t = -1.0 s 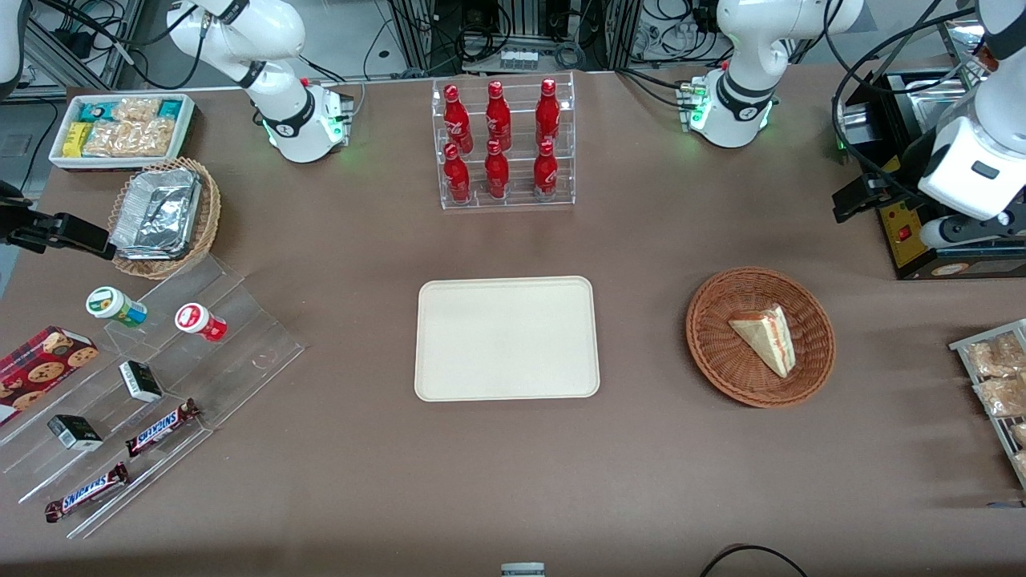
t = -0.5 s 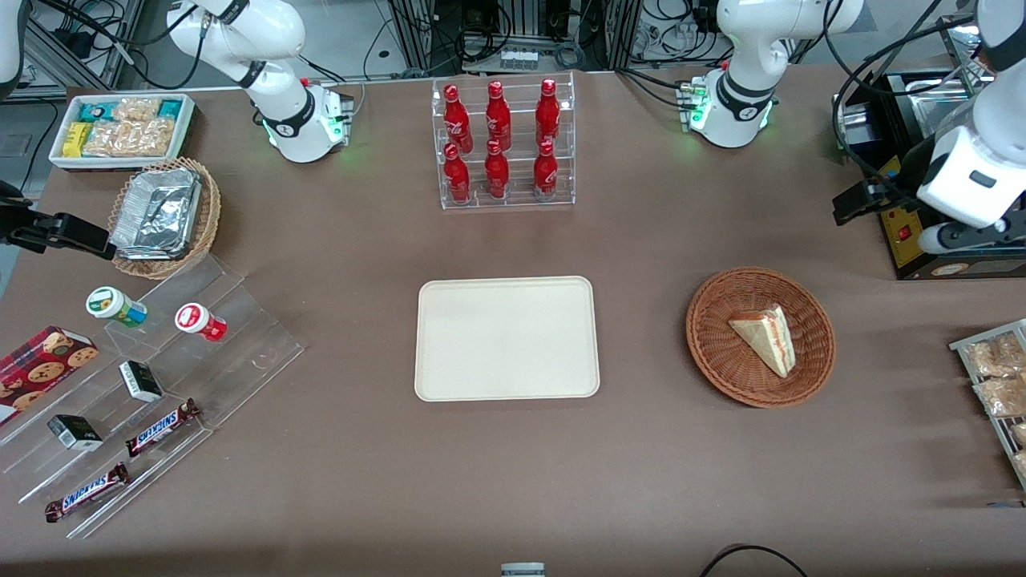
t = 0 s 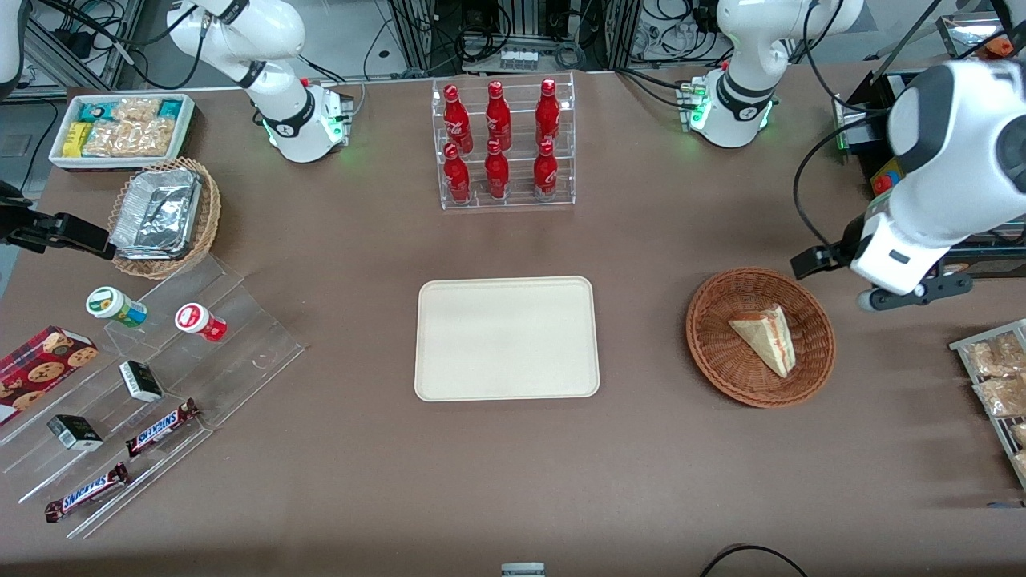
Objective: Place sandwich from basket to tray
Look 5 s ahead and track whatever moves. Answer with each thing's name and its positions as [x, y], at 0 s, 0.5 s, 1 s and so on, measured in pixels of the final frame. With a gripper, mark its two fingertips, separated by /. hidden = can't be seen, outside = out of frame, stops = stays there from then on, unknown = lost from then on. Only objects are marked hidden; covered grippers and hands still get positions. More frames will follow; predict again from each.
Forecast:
triangular sandwich: [766, 338] [766, 338] [766, 338] [766, 338] [766, 338] [766, 338] [763, 337] [754, 334] [730, 321] [680, 318] [613, 326]
gripper: [800, 272]/[854, 260] [782, 305]/[828, 287] [769, 318]/[810, 299] [771, 330]/[806, 306] [764, 336]/[797, 313] [756, 338]/[784, 314] [760, 330]/[770, 321] [756, 324]/[762, 319] [749, 305]/[756, 300] [673, 289]/[682, 286] [602, 295]/[611, 294]

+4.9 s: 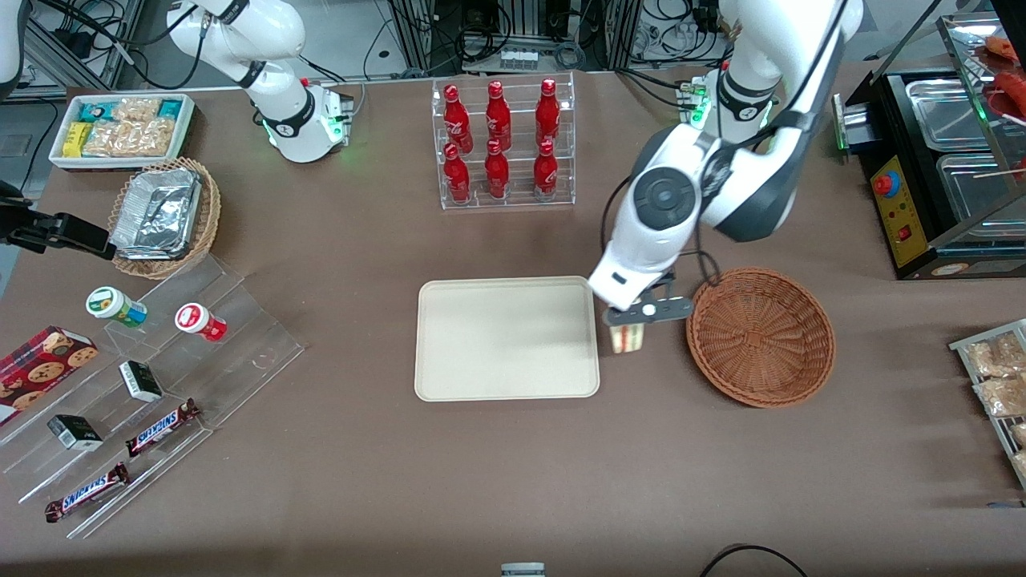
triangular sandwich: [625, 324] [582, 331] [539, 338] [531, 341] stops
gripper: [623, 293]/[632, 292] [570, 305]/[579, 304] [533, 318]/[541, 318] [531, 326]/[539, 326] [528, 327]/[542, 327] [510, 328]/[553, 327] [516, 317]/[563, 312] [581, 350]/[631, 336] [680, 360]/[732, 347] [754, 326]/[811, 321] [821, 257]/[884, 250]

